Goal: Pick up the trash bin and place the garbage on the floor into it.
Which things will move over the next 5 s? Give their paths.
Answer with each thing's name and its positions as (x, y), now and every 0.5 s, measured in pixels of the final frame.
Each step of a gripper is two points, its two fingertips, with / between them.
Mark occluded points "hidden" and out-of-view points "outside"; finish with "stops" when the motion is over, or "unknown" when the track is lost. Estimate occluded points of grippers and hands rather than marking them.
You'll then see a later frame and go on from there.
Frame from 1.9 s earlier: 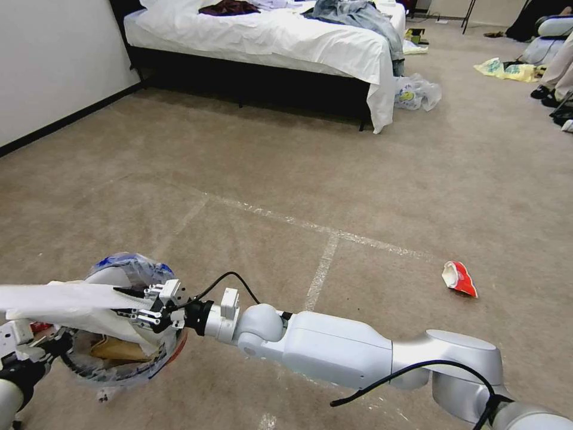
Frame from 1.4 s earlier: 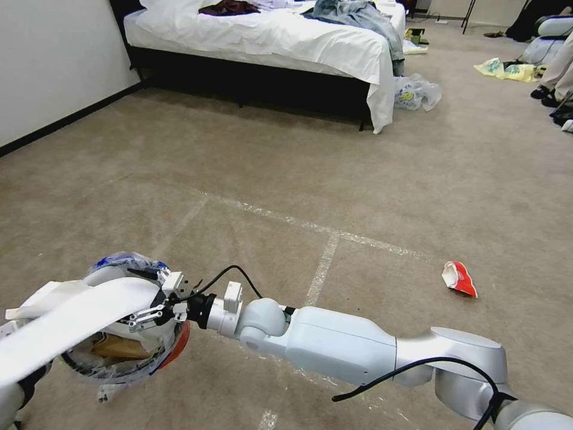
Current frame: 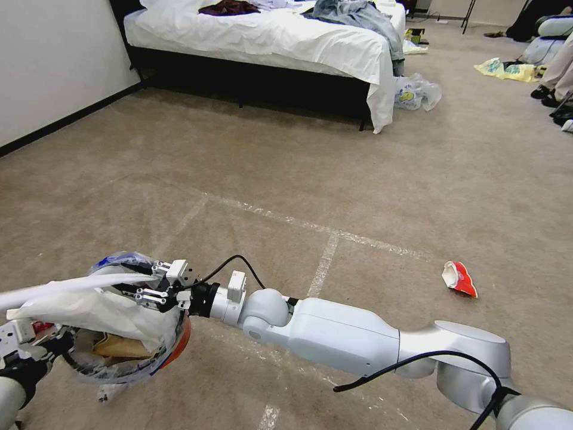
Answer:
white slipper: (76, 288) (97, 262) (91, 273) (70, 288) (76, 300) (81, 297) (85, 292) (90, 288) (96, 285) (100, 277) (103, 279)
robot's right gripper: (127, 265)/(114, 282) (133, 280)/(133, 280) (132, 293)/(132, 293) (113, 304)/(113, 304) (127, 284)/(112, 305) (134, 277)/(118, 299) (139, 274)/(122, 296) (143, 271)/(126, 293) (148, 270)/(131, 292) (150, 265)/(133, 287) (153, 268)/(136, 288)

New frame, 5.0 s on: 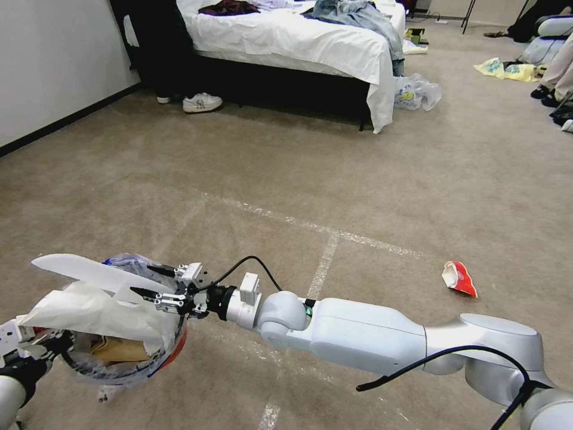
white slipper: (103, 279) (110, 271) (110, 270) (110, 268) (109, 267) (110, 270) (111, 272) (109, 276) (100, 283) (93, 304) (95, 302)
robot's right gripper: (153, 268)/(136, 288) (158, 264)/(142, 284) (157, 258)/(141, 278) (157, 259)/(140, 279) (158, 260)/(141, 280) (155, 258)/(138, 280) (156, 260)/(139, 282) (161, 260)/(143, 283) (154, 264)/(136, 288) (154, 281)/(136, 307) (158, 277)/(141, 301)

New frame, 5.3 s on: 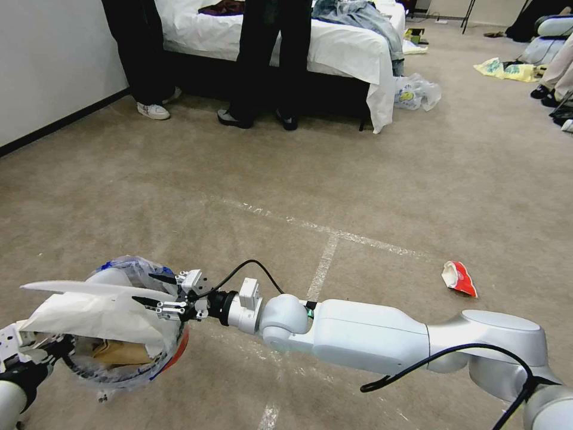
white slipper: (98, 291) (104, 290) (109, 292) (108, 299) (109, 301) (110, 302) stops
robot's right gripper: (155, 275)/(138, 298) (151, 279)/(140, 294) (154, 276)/(136, 299) (162, 267)/(134, 302) (164, 264)/(134, 303) (173, 275)/(148, 316) (178, 283)/(156, 326) (192, 262)/(169, 302) (205, 244)/(180, 281) (243, 183)/(212, 209) (309, 151)/(277, 165)

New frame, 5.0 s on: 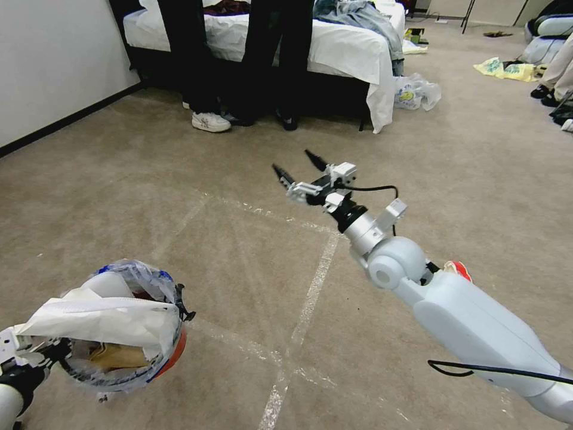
red trash bin with plastic liner: (123, 327) (122, 332) (124, 331) (125, 333) (124, 333) (124, 334) (124, 336) (124, 337) (121, 339) (117, 340) (114, 341)
white slipper: (111, 306) (108, 311) (112, 311) (113, 313) (111, 314) (111, 314) (112, 316) (112, 318) (109, 320) (106, 321) (103, 321)
white paper bag: (98, 322) (96, 327) (99, 326) (100, 328) (98, 329) (98, 330) (99, 331) (99, 334) (96, 335) (93, 336) (90, 337)
crushed red paper cup: (459, 279) (459, 279) hidden (457, 277) (437, 268) (396, 251) (349, 238) (308, 232) (293, 231) (284, 231) (277, 235)
robot's left gripper: (77, 324)/(78, 324) (74, 329)/(75, 329) (77, 329)/(77, 328) (78, 332)/(78, 331) (77, 331)/(77, 331) (76, 333)/(77, 333) (76, 335)/(77, 334) (76, 337)/(77, 336) (74, 336)/(75, 336) (70, 339)/(70, 338) (65, 341)/(66, 341)
robot's right gripper: (309, 151)/(277, 165) (361, 136)/(322, 148) (419, 135)/(375, 140) (407, 153)/(364, 158) (407, 155)/(365, 161) (406, 157)/(364, 164) (408, 159)/(365, 166) (411, 160)/(368, 166) (415, 161)/(372, 166) (414, 164)/(371, 170) (403, 170)/(362, 176)

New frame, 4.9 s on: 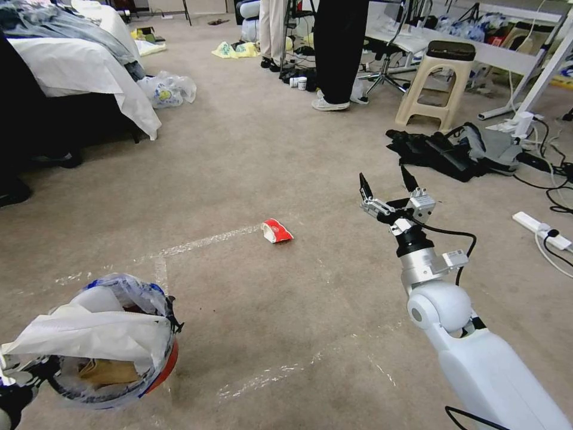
crushed red paper cup: (277, 231) (277, 252) (277, 285) (277, 305) (277, 310) (277, 316) stops
robot's right gripper: (404, 169)/(363, 175) (401, 170)/(361, 177) (398, 171)/(357, 178) (396, 172)/(355, 179) (396, 172)/(356, 179) (382, 177)/(344, 185) (332, 278)/(300, 285) (296, 297)/(268, 307) (283, 307)/(258, 318) (281, 316)/(263, 324) (274, 317)/(270, 319)

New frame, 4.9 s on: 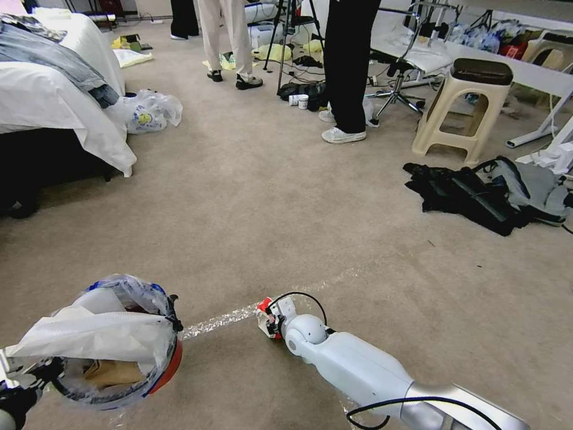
white slipper: (107, 322) (107, 320) (108, 318) (109, 316) (109, 316) (106, 322) (98, 337) (99, 343) (102, 347) stops
crushed red paper cup: (274, 318) (276, 306) (253, 248) (190, 208) (133, 259) (103, 294) (114, 304) (125, 307) (135, 307) stops
robot's right gripper: (276, 317)/(268, 320) (274, 314)/(274, 314) (275, 244)/(274, 245) (140, 190)/(140, 190) (106, 265)/(106, 265) (112, 296)/(112, 296) (121, 303)/(121, 303) (135, 309)/(135, 309) (142, 307)/(142, 307) (145, 303)/(139, 307) (158, 290)/(127, 314)

